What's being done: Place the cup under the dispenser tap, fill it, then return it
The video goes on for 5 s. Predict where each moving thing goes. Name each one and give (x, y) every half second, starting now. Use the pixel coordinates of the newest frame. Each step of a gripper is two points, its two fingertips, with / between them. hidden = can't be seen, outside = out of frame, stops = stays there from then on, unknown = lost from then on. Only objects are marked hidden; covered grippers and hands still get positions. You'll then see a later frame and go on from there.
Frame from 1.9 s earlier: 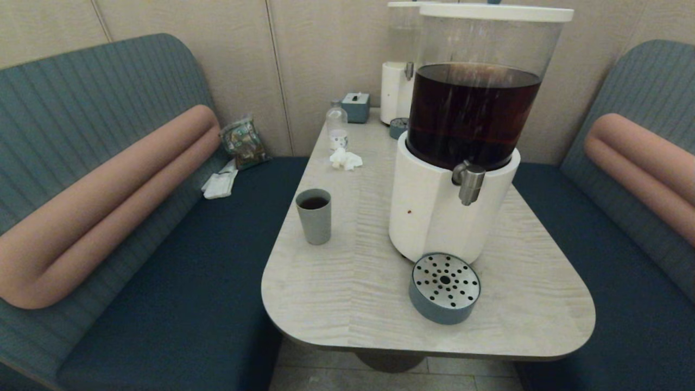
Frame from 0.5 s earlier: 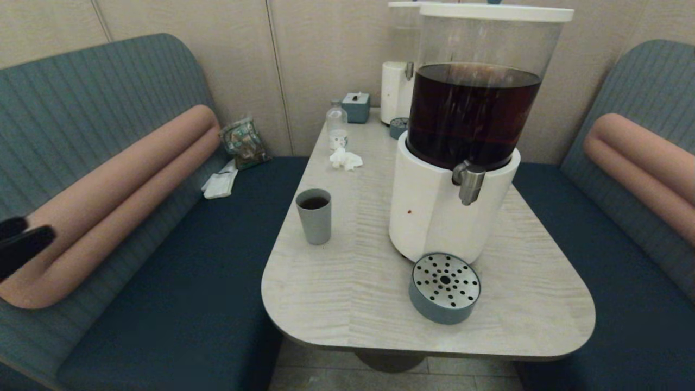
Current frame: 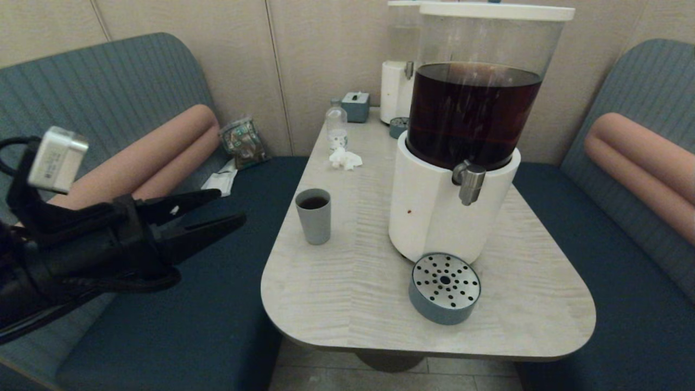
robot's left gripper: (216, 191)/(238, 212) (236, 222)/(258, 246) (249, 223)/(269, 245) (270, 213)/(289, 235) (288, 207)/(308, 228) (299, 206)/(320, 227) (306, 197)/(328, 218) (312, 198)/(334, 219) (312, 198)/(334, 219) (312, 197)/(335, 218) (314, 198)/(330, 212)

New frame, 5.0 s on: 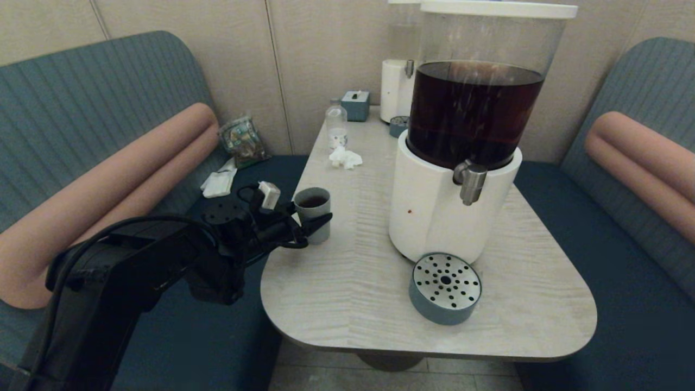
grey cup: (314, 215) (313, 215) (309, 209) (318, 211) (358, 215) (383, 222) (400, 231) (416, 240) (430, 248) (440, 255) (443, 254)
robot's left gripper: (314, 198)/(330, 212) (314, 198)/(328, 210) (312, 191)/(326, 203) (319, 192)/(334, 206) (360, 193)/(377, 211) (388, 199)/(407, 219) (409, 208)/(430, 229) (427, 218)/(449, 241) (432, 223)/(453, 246) (443, 232)/(463, 255) (445, 232)/(465, 255)

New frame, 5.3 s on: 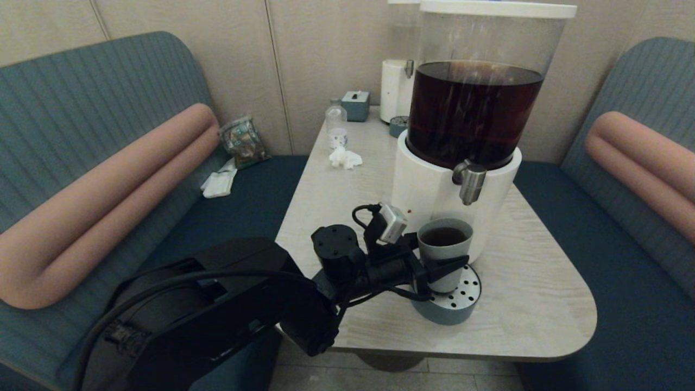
grey cup: (444, 254) (444, 254) (445, 253) (447, 253) (447, 254) (448, 255) (451, 256) (453, 258) (454, 260) stops
robot's left gripper: (446, 231)/(466, 254) (447, 230)/(467, 253) (446, 232)/(466, 254) (448, 233)/(468, 256) (448, 234)/(469, 256) (448, 235)/(468, 258) (446, 237)/(474, 269) (446, 239)/(479, 276) (440, 246)/(475, 287) (434, 253)/(470, 297) (427, 263)/(463, 310)

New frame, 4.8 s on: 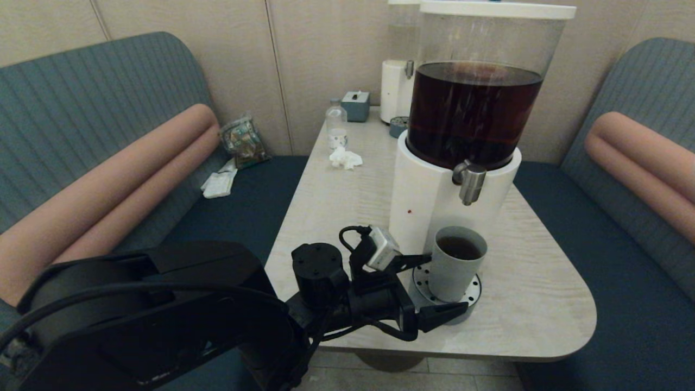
robot's left gripper: (431, 257)/(467, 303) (419, 265)/(456, 313) (378, 274)/(417, 321) (265, 205)/(312, 232) outside outside outside outside outside stops

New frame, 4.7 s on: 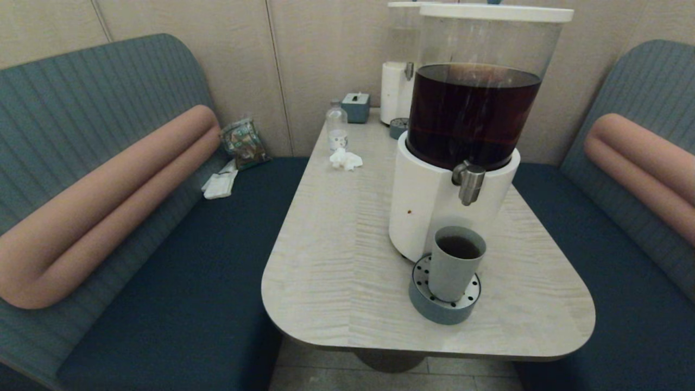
robot's right gripper: outside outside (594, 95)/(594, 96) (527, 130)/(528, 130) (506, 141)/(507, 141) (494, 147)/(495, 147) (484, 159)/(485, 160) (476, 168)/(477, 168) (474, 166)/(475, 166) (469, 167)/(470, 167) (463, 162)/(464, 162)

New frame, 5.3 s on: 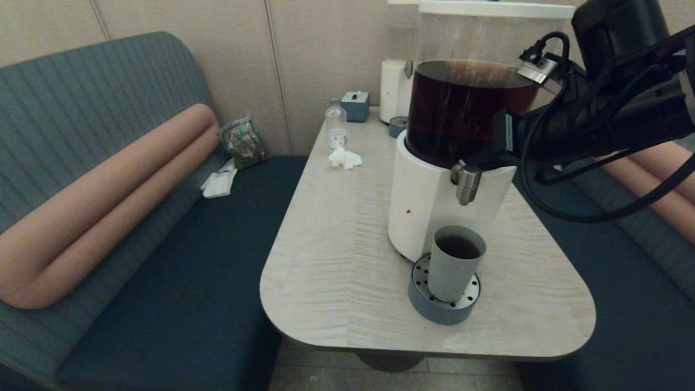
robot's right gripper: (462, 162)/(463, 162) (457, 162)/(458, 162) (455, 163)/(456, 164) (473, 157)/(474, 158) (494, 154)/(495, 155) (526, 134)/(527, 134) (603, 105)/(604, 105) outside outside (552, 26)/(553, 27) (461, 146)/(462, 147)

